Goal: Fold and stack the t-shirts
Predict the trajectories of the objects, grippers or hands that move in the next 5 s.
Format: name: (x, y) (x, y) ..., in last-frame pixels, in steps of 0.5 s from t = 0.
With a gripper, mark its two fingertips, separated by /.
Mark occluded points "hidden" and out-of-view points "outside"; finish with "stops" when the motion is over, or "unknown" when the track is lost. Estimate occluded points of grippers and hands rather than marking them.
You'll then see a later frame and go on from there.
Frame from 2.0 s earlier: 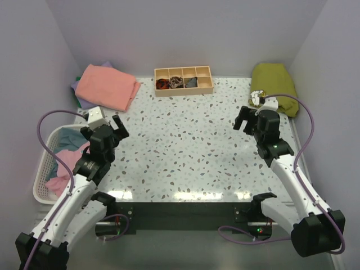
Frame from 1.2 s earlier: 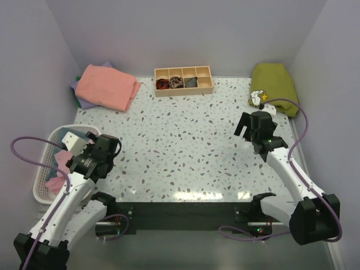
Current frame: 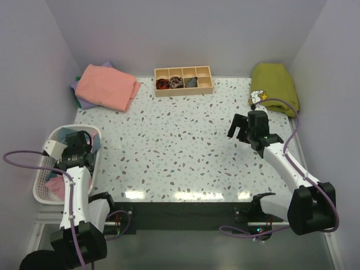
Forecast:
pink t-shirt: (70, 167) (70, 167) (77, 130) (133, 122) (171, 134) (175, 133) (175, 133) (175, 133) (190, 129) (199, 134) (204, 140)
robot's left gripper: (73, 172)/(81, 152) (80, 167)/(80, 167) (69, 124)/(69, 124) (112, 101)/(112, 101) (171, 119)/(171, 119) (177, 124)/(196, 127) (140, 123)/(159, 120) (142, 127)/(161, 125) (145, 130)/(164, 128) (155, 131)/(173, 130) (183, 133)/(183, 133)
robot's right gripper: (229, 131)/(247, 137) (229, 131)/(246, 136) (228, 132)/(245, 137) (227, 131)/(245, 136) (224, 130)/(242, 132) (204, 136)/(221, 133) (185, 126)/(201, 122) (188, 119)/(188, 119) (222, 103)/(222, 103) (244, 123)/(244, 123) (242, 125)/(242, 125)

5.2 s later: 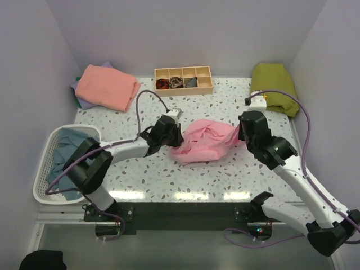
pink t-shirt: (205, 141) (202, 140) (203, 149) (204, 159) (205, 163) (205, 163) (205, 163) (205, 163) (205, 162) (208, 160) (222, 155)
robot's left gripper: (183, 139)/(183, 139) (160, 120)/(161, 120) (138, 149)/(152, 146) (145, 139)/(165, 137) (148, 137)/(167, 135) (140, 147)/(158, 145) (141, 145)/(159, 143) (142, 144)/(159, 142) (142, 144)/(159, 142) (141, 145)/(158, 143) (137, 134)/(156, 131)
robot's right gripper: (244, 126)/(244, 126) (248, 127)/(248, 127) (238, 152)/(238, 152) (227, 156)/(243, 154) (226, 142)/(247, 142) (232, 139)/(246, 143) (233, 141)/(240, 144) (231, 140)/(242, 144) (232, 147)/(238, 149) (240, 127)/(240, 127) (253, 111)/(253, 111)

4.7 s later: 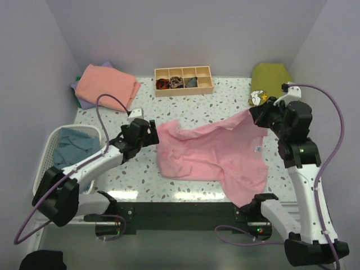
pink t-shirt: (220, 154) (224, 155) (226, 156) (226, 156) (224, 153) (211, 138) (193, 146) (180, 162) (191, 159) (192, 154) (184, 131)
robot's left gripper: (137, 139)/(155, 136) (150, 134)/(167, 134) (167, 119)/(183, 121) (169, 121)/(185, 123) (179, 122)/(179, 122) (146, 87)/(146, 87) (102, 121)/(102, 121) (122, 125)/(122, 125) (134, 129)/(134, 129) (138, 127)/(138, 127) (121, 109)/(121, 109)
robot's right gripper: (251, 109)/(251, 109) (252, 113)/(252, 113) (250, 116)/(250, 116) (250, 116)/(250, 116) (249, 117)/(249, 117) (265, 108)/(265, 108) (302, 118)/(302, 118) (271, 104)/(271, 104) (243, 103)/(243, 103) (234, 94)/(234, 94) (262, 95)/(262, 95)

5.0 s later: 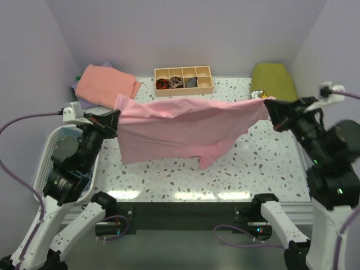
pink t-shirt: (183, 128) (187, 167) (191, 186) (190, 168) (193, 149) (192, 145) (189, 142) (189, 142) (189, 143) (190, 157) (190, 162)
robot's left gripper: (119, 110)/(119, 110) (81, 139)/(81, 139) (106, 132)/(106, 132) (130, 128)/(130, 128) (141, 121)/(141, 121) (134, 111)/(134, 111) (122, 113)/(133, 108) (142, 139)/(151, 136) (139, 155)/(148, 153) (142, 162)/(152, 158) (144, 169)/(156, 165)
robot's right gripper: (267, 97)/(267, 97) (303, 153)/(303, 153) (281, 117)/(281, 117) (242, 100)/(242, 100) (231, 95)/(231, 95) (224, 89)/(225, 89) (220, 96)/(233, 100) (216, 136)/(227, 138) (213, 152)/(225, 154) (209, 170)/(221, 172) (221, 176)/(237, 181)

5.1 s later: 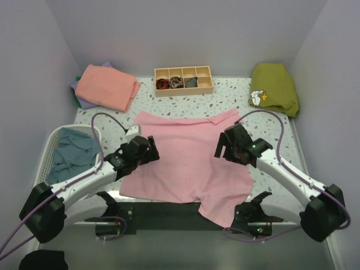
pink t-shirt: (190, 163) (190, 163) (190, 163) (190, 163) (190, 162) (190, 161) (190, 160) (189, 162) (188, 166) (188, 170) (188, 171)
robot's left gripper: (139, 156)/(157, 152) (133, 117)/(150, 111) (133, 114)/(149, 109) (133, 115)/(149, 110) (134, 114)/(147, 109) (136, 113)/(143, 111) (140, 113)/(140, 113) (136, 112)/(136, 112) (133, 126)/(133, 126) (131, 134)/(131, 134) (122, 140)/(131, 136)
robot's right gripper: (216, 155)/(234, 159) (223, 111)/(235, 117) (227, 104)/(238, 110) (227, 105)/(239, 110) (230, 106)/(235, 108) (233, 107)/(233, 108) (234, 102)/(234, 102) (236, 106)/(236, 106) (236, 128)/(236, 128) (238, 145)/(238, 145) (239, 137)/(246, 141)

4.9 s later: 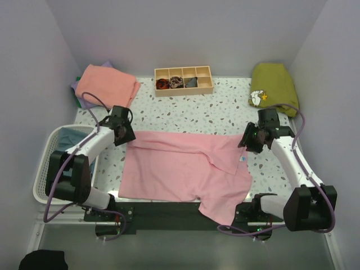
pink t-shirt: (188, 171) (188, 171) (188, 172) (184, 173) (184, 173) (184, 173) (184, 173) (184, 173) (192, 150) (193, 139) (193, 138)
robot's left gripper: (123, 142)/(132, 139) (133, 130)/(142, 127) (138, 136)/(146, 133) (137, 135)/(145, 132) (139, 133)/(147, 130) (135, 140)/(143, 137) (135, 134)/(143, 131) (142, 140)/(150, 137) (150, 121)/(157, 119) (146, 117)/(153, 114) (142, 118)/(151, 115)
robot's right gripper: (239, 146)/(246, 149) (233, 133)/(237, 135) (236, 150)/(240, 152) (239, 155)/(243, 157) (235, 138)/(240, 140) (239, 152)/(244, 154) (235, 140)/(241, 142) (233, 149)/(237, 151) (228, 122)/(232, 124) (230, 108)/(234, 110) (228, 108)/(236, 111)

